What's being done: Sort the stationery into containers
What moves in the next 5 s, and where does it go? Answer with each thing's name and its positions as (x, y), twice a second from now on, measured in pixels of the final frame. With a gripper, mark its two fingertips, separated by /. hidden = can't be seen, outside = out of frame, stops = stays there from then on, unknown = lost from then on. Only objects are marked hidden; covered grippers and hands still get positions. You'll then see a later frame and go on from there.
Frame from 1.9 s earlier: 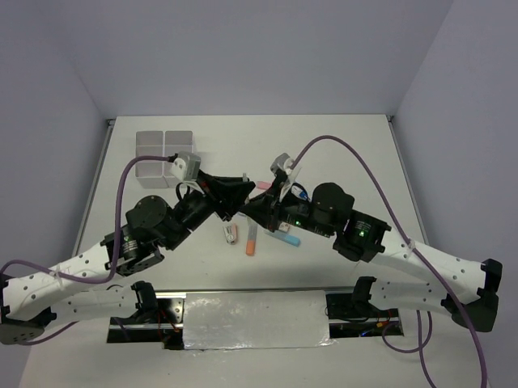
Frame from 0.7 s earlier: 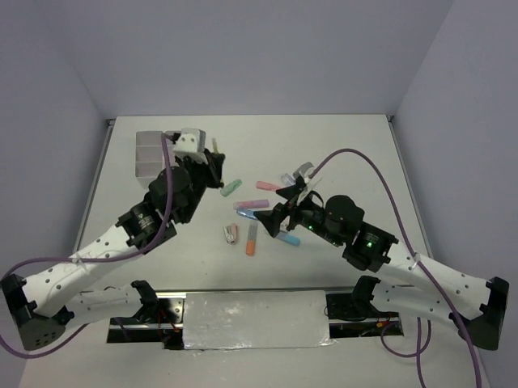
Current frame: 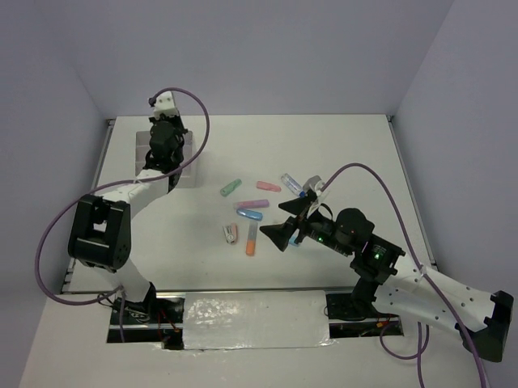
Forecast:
robot's left gripper: (170, 109)/(171, 109) (170, 113)/(170, 113) (159, 121)/(179, 117) (156, 92)/(184, 83) (194, 191)/(221, 191) (172, 210)/(201, 213) (164, 208)/(193, 209) (166, 209)/(195, 210) (169, 209)/(197, 211) (219, 224)/(237, 230) (238, 229)/(247, 237)
robot's right gripper: (260, 226)/(278, 205) (252, 230)/(268, 208) (250, 232)/(265, 209) (255, 211)/(277, 198) (268, 215)/(293, 209) (269, 232)/(291, 222) (247, 230)/(263, 226) (246, 241)/(258, 238) (255, 247)/(262, 245) (254, 250)/(258, 243) (255, 252)/(258, 244)

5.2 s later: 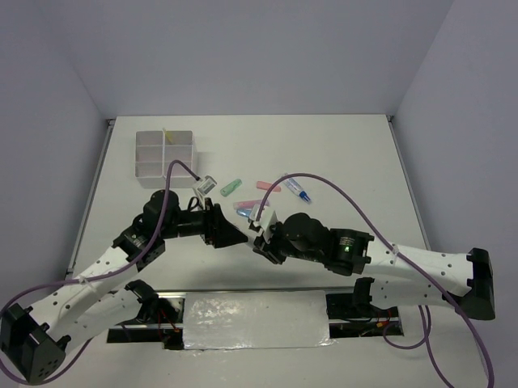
orange highlighter: (253, 244) (252, 239) (243, 224) (204, 175) hidden hidden hidden hidden hidden hidden hidden
light blue highlighter: hidden hidden hidden (282, 237) (282, 237) (282, 237) (282, 237) (282, 237) (282, 237) (280, 239) (269, 245)
robot's left gripper: (239, 231)/(247, 237) (243, 232)/(245, 234) (238, 221)/(241, 223) (202, 174)/(207, 174) (133, 125)/(138, 123) (134, 127)/(139, 124) (128, 139)/(149, 124) (106, 139)/(133, 122) (136, 191)/(163, 182) (133, 188)/(160, 179) (141, 188)/(166, 179)
robot's right gripper: (253, 249)/(257, 241) (255, 246)/(258, 239) (255, 252)/(270, 225) (270, 234)/(292, 212) (263, 236)/(285, 216) (265, 231)/(287, 209) (263, 230)/(285, 208) (274, 224)/(296, 210) (277, 240)/(293, 228) (278, 245)/(288, 237) (267, 252)/(272, 247)

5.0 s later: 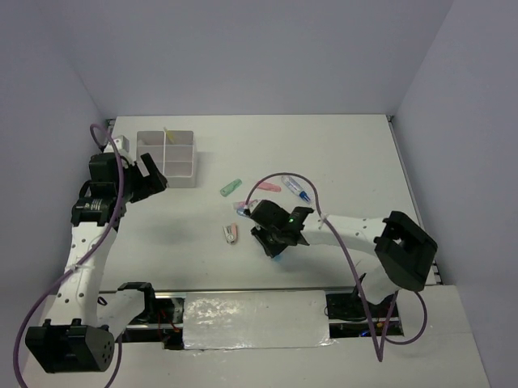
light blue highlighter: (270, 246) (247, 216) (243, 215) (238, 206) (199, 156) (141, 133) (146, 136) (150, 137) hidden hidden (148, 143)
robot's left gripper: (139, 188)/(165, 179) (210, 188)/(226, 187) (234, 190)/(244, 193) (241, 189)/(242, 190) (187, 133)/(191, 132) (121, 111)/(124, 109) (127, 115)/(130, 113) (133, 120)/(135, 118) (125, 135)/(145, 120) (135, 141)/(156, 121) (148, 193)/(173, 185)
robot's right gripper: (268, 253)/(272, 249) (245, 223)/(251, 220) (240, 220)/(245, 217) (237, 216)/(243, 213) (275, 202)/(297, 193) (276, 217)/(296, 205) (269, 225)/(289, 211) (265, 226)/(284, 211) (264, 224)/(283, 210) (248, 211)/(264, 193) (263, 205)/(271, 193)

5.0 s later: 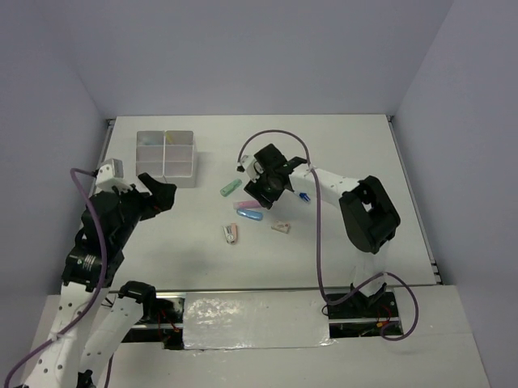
pink-purple highlighter: (251, 205) (251, 204) (249, 203) (247, 194) (247, 185) (246, 179) (239, 182) (229, 167) hidden hidden hidden
robot's left gripper: (149, 193)/(174, 185) (149, 200)/(175, 194) (147, 202)/(173, 196) (146, 203)/(172, 196) (174, 187)/(194, 179) (229, 167)/(238, 167) (234, 165)/(242, 164) (209, 134)/(214, 133) (134, 115)/(138, 112) (130, 116)/(134, 113) (136, 122)/(144, 117)
robot's right gripper: (262, 206)/(271, 193) (263, 205)/(270, 192) (256, 207)/(262, 197) (257, 203)/(260, 197) (255, 191)/(260, 185) (244, 198)/(252, 193) (240, 201)/(249, 196) (254, 205)/(282, 192) (275, 211)/(301, 200) (278, 215)/(304, 202) (281, 213)/(307, 199)

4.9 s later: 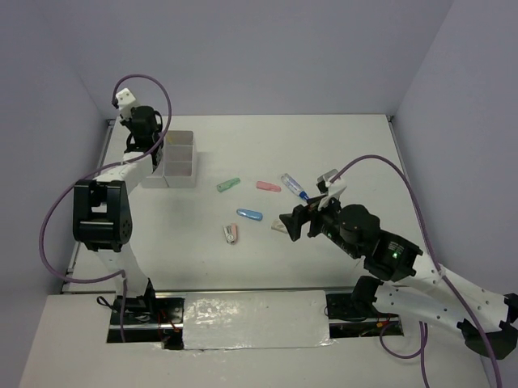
small white staple box: (281, 227) (281, 227) (281, 227) (281, 227) (281, 227) hidden hidden (227, 237) (224, 234) (224, 232) (223, 229)
robot's left gripper: (137, 120)/(141, 117) (125, 133)/(146, 118) (122, 107)/(145, 88) (136, 182)/(164, 173) (147, 203)/(174, 197) (150, 203)/(177, 198) (164, 202)/(189, 198) (210, 217)/(221, 212) (218, 224)/(227, 220) (219, 227)/(227, 224) (224, 227)/(228, 226)
robot's right gripper: (281, 214)/(306, 200) (279, 214)/(305, 199) (268, 221)/(291, 207) (273, 223)/(298, 216) (275, 219)/(301, 225) (276, 223)/(293, 227) (266, 230)/(281, 227) (225, 247)/(232, 229) (219, 245)/(225, 226) (221, 241)/(227, 222) (219, 238)/(226, 220)

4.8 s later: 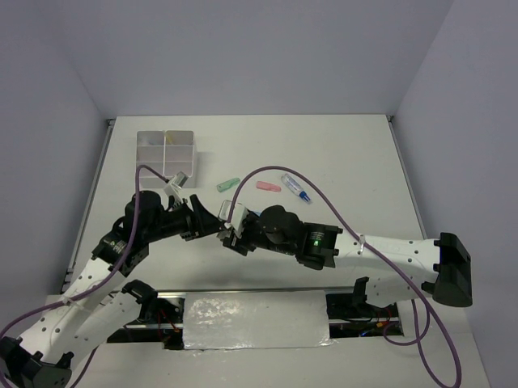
robot's left gripper: (219, 227)/(228, 225) (224, 226)/(227, 226) (207, 199)/(211, 198) (148, 143)/(150, 139) (136, 151)/(138, 147) (142, 151)/(143, 146) (143, 158)/(148, 139) (148, 144)/(164, 121) (142, 168)/(167, 156) (151, 195)/(176, 186) (191, 202)/(207, 195)
robot's right gripper: (221, 239)/(227, 220) (219, 236)/(225, 218) (240, 218)/(259, 193) (273, 206)/(299, 192) (273, 211)/(299, 198) (271, 213)/(297, 198) (264, 219)/(289, 203) (236, 217)/(263, 209) (220, 240)/(245, 231) (227, 238)/(236, 234) (228, 236)/(236, 229)

